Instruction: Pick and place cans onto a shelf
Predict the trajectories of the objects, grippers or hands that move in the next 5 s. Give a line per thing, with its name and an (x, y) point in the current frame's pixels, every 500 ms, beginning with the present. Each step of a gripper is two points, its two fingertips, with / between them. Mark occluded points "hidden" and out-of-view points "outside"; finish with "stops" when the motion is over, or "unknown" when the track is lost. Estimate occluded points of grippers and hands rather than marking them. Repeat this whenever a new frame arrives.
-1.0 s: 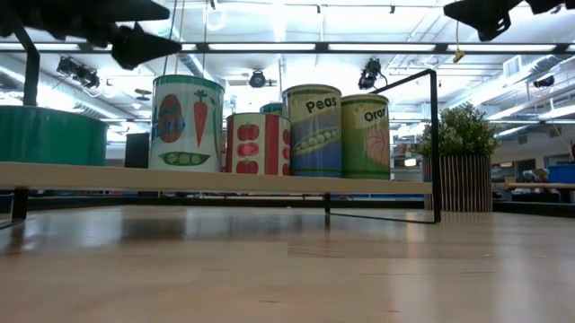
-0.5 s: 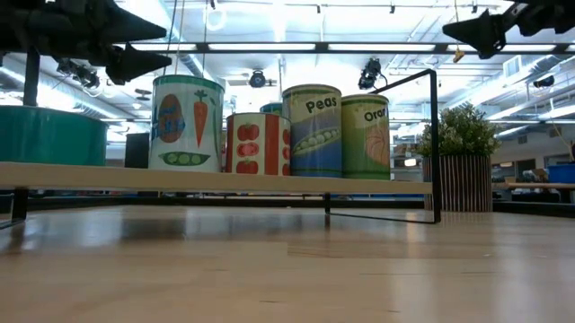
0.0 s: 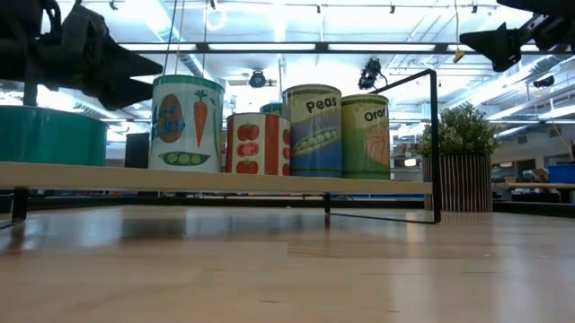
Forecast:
robot's left gripper: (166, 90)/(162, 69) (163, 103)/(165, 83) (162, 105)/(160, 90) (160, 113)/(163, 102) (160, 102)/(165, 95) stops
robot's right gripper: outside/(459, 38) outside/(457, 25) (485, 21)/(450, 51) (470, 49)/(444, 76) stops

